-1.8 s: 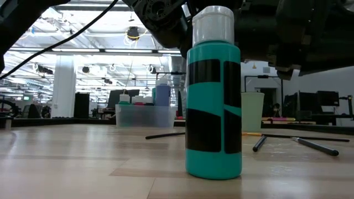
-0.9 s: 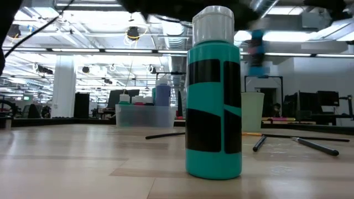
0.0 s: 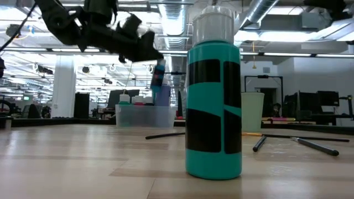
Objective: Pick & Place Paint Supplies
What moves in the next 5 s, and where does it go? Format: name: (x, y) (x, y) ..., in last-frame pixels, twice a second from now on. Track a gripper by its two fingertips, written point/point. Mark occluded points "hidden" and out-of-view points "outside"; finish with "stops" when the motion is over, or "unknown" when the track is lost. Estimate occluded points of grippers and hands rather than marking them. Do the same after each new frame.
blue paint bottle: (158, 76) (154, 92) (142, 117) (139, 122) stops
teal paint bottle: (213, 94) (213, 94) (213, 94) (213, 94) (214, 94) (214, 94) (214, 93) (213, 94) (202, 91) (181, 77) (157, 57)
robot's left gripper: (159, 57)/(162, 56) (160, 75)/(164, 75) (154, 78)/(156, 78) (138, 67)/(142, 65) (140, 24)/(142, 17) outside outside outside outside outside outside
robot's right gripper: outside/(304, 3) outside/(304, 3) outside/(305, 7) outside/(301, 17) (275, 26)/(272, 42) outside/(251, 35) (247, 28)/(218, 68) (231, 22)/(199, 63) (212, 41)/(200, 54) (157, 7)/(159, 15) (158, 39)/(163, 42)

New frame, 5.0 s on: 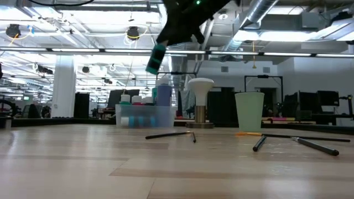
teal paint bottle: (157, 57) (157, 70) (158, 82) (158, 93) (157, 94) (157, 98) (156, 102) stops
robot's left gripper: outside outside outside outside outside outside outside outside outside outside (86, 0)/outside
robot's right gripper: (158, 39)/(163, 42) (152, 60)/(157, 61) (153, 77)/(159, 76) (155, 77)/(161, 77) (155, 79)/(161, 79) (156, 79)/(162, 79) (152, 88)/(159, 89) (160, 59)/(170, 62) (226, 51)/(230, 53) (238, 97)/(242, 98) (236, 117)/(240, 117)

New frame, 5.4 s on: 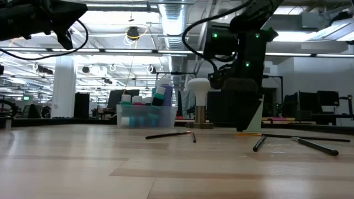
long black and orange paintbrush: (293, 137) (291, 137) (288, 136) (226, 64) (236, 55) (241, 75) (243, 87) (243, 94) (243, 99) (242, 102) (242, 102)
robot's right gripper: (238, 130)/(242, 129) (242, 143)/(245, 140) (235, 131)/(235, 131) (211, 43)/(211, 43) (229, 34)/(229, 34) (237, 55)/(237, 55) (239, 63)/(239, 63) (237, 55)/(245, 58) (272, 59)/(287, 66) (290, 100)/(316, 100) (281, 129)/(308, 131)

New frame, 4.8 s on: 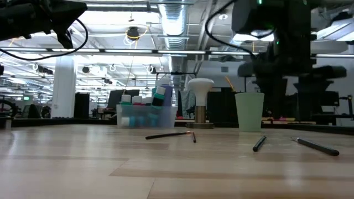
black and silver paintbrush: (314, 146) (314, 146) (318, 146) (328, 135) (298, 86) (272, 64) (253, 56) (248, 64) (245, 65) (244, 74) (244, 90)
robot's left gripper: (87, 6)/(87, 6) (87, 6)/(87, 6) (89, 8)/(88, 8) (93, 15)/(93, 15) (96, 22)/(96, 22) (86, 4)/(86, 3) outside outside outside outside (88, 8)/(87, 8)
robot's right gripper: (277, 119)/(302, 120) (284, 144)/(312, 145) (296, 146)/(303, 146) (300, 136)/(301, 136) (272, 89)/(272, 89) (242, 35)/(242, 35) (249, 38)/(249, 38) (243, 53)/(243, 53) (241, 43)/(241, 43) (241, 56)/(241, 56) (239, 66)/(239, 66)

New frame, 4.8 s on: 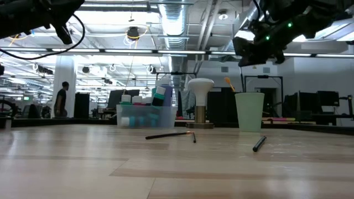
black and silver paintbrush: (243, 84) (245, 98) (246, 109) stops
black and silver paintbrush: (260, 144) (260, 144) (260, 144) (260, 144) (260, 144) (268, 144) (293, 137) (253, 93) (246, 63) (243, 76) (243, 91)
robot's left gripper: outside (89, 30)/(88, 30) (87, 37)/(86, 37) stops
robot's right gripper: (239, 64)/(239, 64) (237, 63)/(241, 63) (234, 41)/(243, 47) (264, 84)/(285, 90) (243, 122)/(270, 127) (262, 145)/(278, 146) (267, 142)/(267, 142) (236, 76)/(236, 76) (238, 38)/(238, 38) (239, 57)/(239, 57) (239, 71)/(240, 72)

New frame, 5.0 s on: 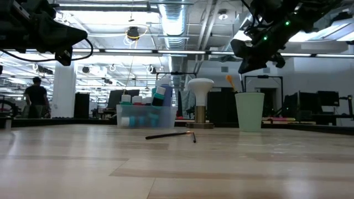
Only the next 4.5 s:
black and silver paintbrush: (243, 91) (247, 108) stops
thin black and orange paintbrush: (169, 135) (169, 135) (169, 135) (169, 135) (175, 135) (193, 135) (206, 135) (211, 134) stops
thin black and orange paintbrush: (194, 137) (194, 137) (194, 137) (194, 137) (194, 137) (205, 136) (224, 135) (241, 135) (271, 134) (282, 134)
robot's right gripper: (239, 71)/(240, 72) (228, 46)/(237, 52) (205, 63)/(217, 67) (188, 111)/(208, 112) (180, 130)/(201, 131) (196, 142)/(204, 141) (199, 129)/(199, 129) (226, 122)/(226, 122) (244, 100)/(246, 99) (310, 74)/(305, 75)

